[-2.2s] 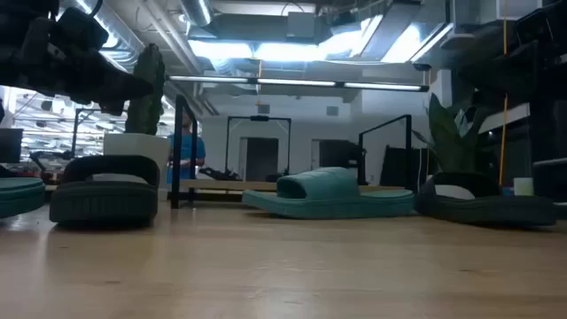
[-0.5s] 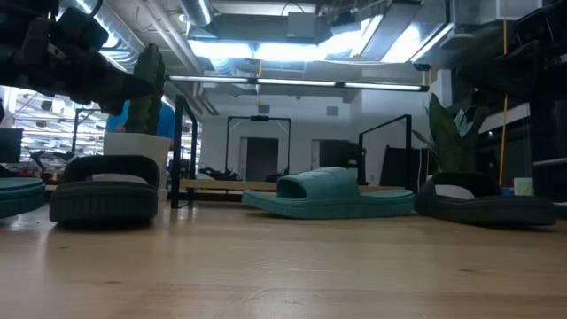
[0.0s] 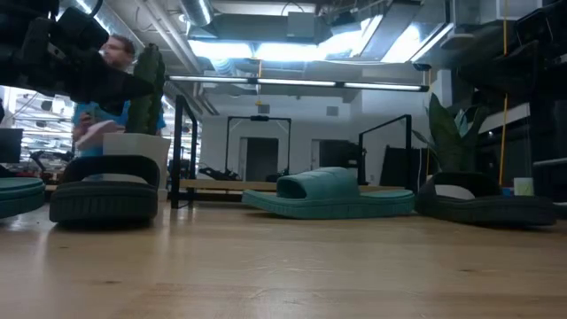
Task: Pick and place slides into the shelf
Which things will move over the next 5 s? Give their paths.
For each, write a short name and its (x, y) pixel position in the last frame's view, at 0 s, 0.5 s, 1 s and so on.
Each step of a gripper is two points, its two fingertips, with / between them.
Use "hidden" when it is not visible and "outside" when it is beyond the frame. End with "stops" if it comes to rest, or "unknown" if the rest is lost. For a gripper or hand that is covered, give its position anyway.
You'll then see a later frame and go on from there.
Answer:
robot's left gripper: (153, 91)/(153, 91) (153, 91)/(153, 91) (153, 91)/(153, 91) (153, 91)/(153, 91) (153, 91)/(153, 91) (153, 91)/(153, 91) (154, 87)/(154, 87) (148, 37)/(148, 37) (163, 42)/(163, 42) (170, 42)/(170, 42) (162, 60)/(162, 60)
robot's right gripper: (462, 72)/(460, 73) (462, 72)/(460, 73) (462, 72)/(460, 73) (462, 72)/(460, 73) (462, 72)/(460, 73) (462, 72)/(460, 73) (462, 67)/(460, 69) (461, 50)/(460, 51) (444, 54)/(444, 54) (417, 60)/(417, 61) (406, 62)/(406, 62)

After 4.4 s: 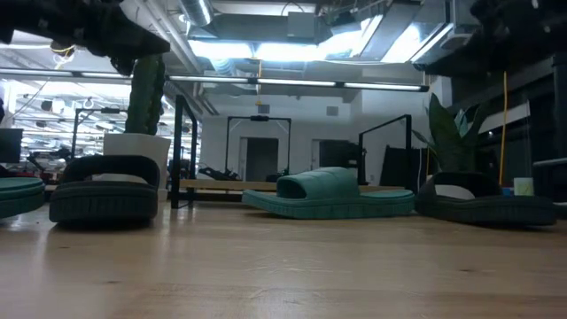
black slide sandal: (484, 202) (484, 202) (484, 202) (484, 202) (484, 202) (484, 202) (484, 202) (483, 201) (479, 199) (479, 194) (475, 157)
robot's left gripper: (169, 46)/(169, 46) (164, 58)/(164, 58) (146, 64)/(146, 64) (153, 67)/(153, 67) (157, 69)/(157, 69) (160, 70)/(160, 70) (160, 71)/(160, 71) (157, 77)/(157, 77) stops
robot's right gripper: (423, 70)/(423, 70) (407, 58)/(407, 58) (408, 66)/(408, 66) (424, 87)/(424, 87) (454, 105)/(454, 105) (461, 138)/(459, 138) (455, 158)/(449, 151) (452, 176)/(448, 167) (449, 189)/(446, 179) (448, 184)/(448, 183) (446, 150)/(445, 149)

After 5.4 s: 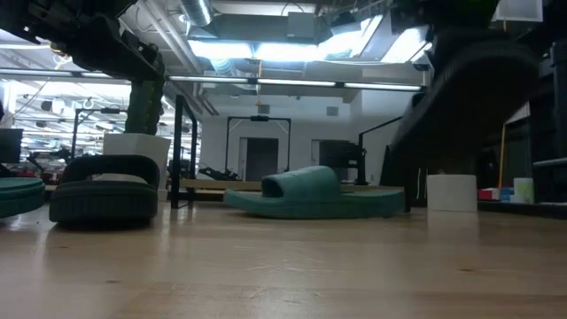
black slide sandal: (462, 106) (412, 87) (374, 94) (363, 114) (359, 141) (366, 146) (369, 156) (373, 164) (376, 169) stops
robot's right gripper: (430, 108)/(430, 107) (387, 77)/(387, 76) (358, 80)/(358, 79) (344, 103)/(344, 102) (343, 124)/(343, 123) (352, 140)/(352, 139) (353, 146)/(353, 145) (356, 153)/(356, 153) (357, 156)/(356, 155) (357, 157)/(356, 154) (357, 160)/(354, 150)

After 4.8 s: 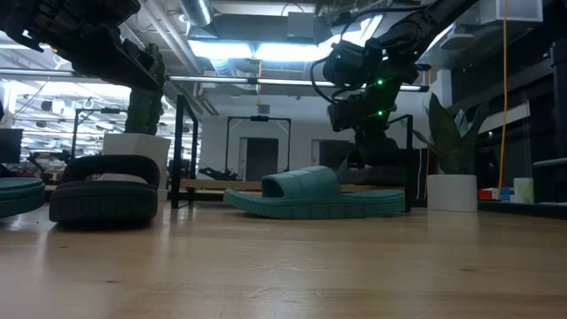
robot's left gripper: (156, 88)/(156, 88) (156, 88)/(156, 88) (155, 88)/(155, 88) (155, 88)/(155, 88) (156, 85)/(156, 85) (140, 65)/(140, 65) (105, 90)/(105, 90) (95, 116)/(95, 116) (73, 144)/(73, 144) (92, 143)/(92, 143) (95, 142)/(95, 142)
robot's right gripper: (357, 159)/(355, 152) (358, 160)/(354, 147) (349, 143)/(345, 131) (330, 79)/(330, 77) (356, 95)/(356, 95) (340, 94)/(340, 94) (335, 101)/(335, 100) (317, 97)/(317, 97) (319, 105)/(319, 105) stops

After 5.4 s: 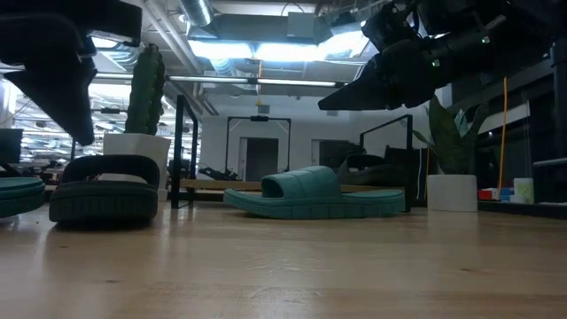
black slide sandal: (105, 191) (105, 191) (105, 191) (106, 190) (107, 188) (115, 173) (134, 136) (154, 100) (201, 79) (232, 73) (238, 73)
teal slide sandal: (313, 196) (313, 196) (313, 196) (313, 196) (313, 196) (315, 196) (322, 196) (329, 196) stops
robot's left gripper: (91, 142)/(89, 146) (84, 154)/(81, 161) (82, 166)/(79, 174) (91, 167)/(92, 173) (94, 169)/(94, 170) (115, 152)/(115, 152) (152, 116)/(152, 116) (179, 94)/(179, 94) (201, 71)/(201, 71) (230, 65)/(230, 65) (233, 67)/(233, 67)
robot's right gripper: (320, 104)/(320, 104) (320, 106)/(320, 106) (320, 105)/(320, 105) (320, 105)/(320, 105) (320, 105)/(320, 105) (320, 105)/(320, 105) (317, 87)/(316, 87) (295, 23)/(295, 25) (294, 4)/(293, 9) (284, 13)/(283, 15) (264, 38)/(266, 36)

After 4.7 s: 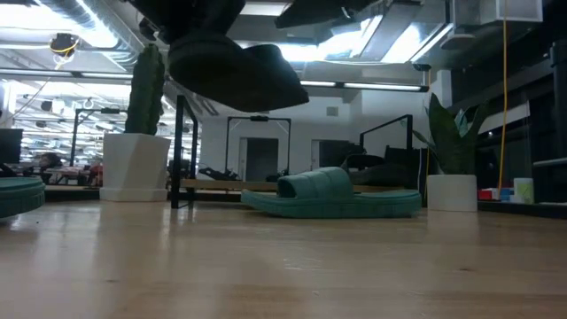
black slide sandal: (237, 73) (239, 73) (251, 73) (261, 71) (272, 63) (283, 53) (295, 44) (303, 88) (312, 126) (324, 147) (329, 157)
robot's left gripper: (232, 65)/(232, 65) (233, 66)/(233, 66) (231, 57)/(231, 57) (232, 52)/(232, 52) (232, 52)/(234, 52) (219, 19)/(225, 17) outside outside stops
robot's right gripper: (280, 22)/(281, 22) (258, 40)/(261, 36) (268, 54)/(270, 49) (271, 57)/(272, 52) (274, 58)/(274, 58) (288, 54)/(288, 54) (306, 25)/(306, 25) (307, 80)/(307, 79) (316, 115)/(316, 115) (323, 133)/(323, 132) (323, 140)/(323, 139)

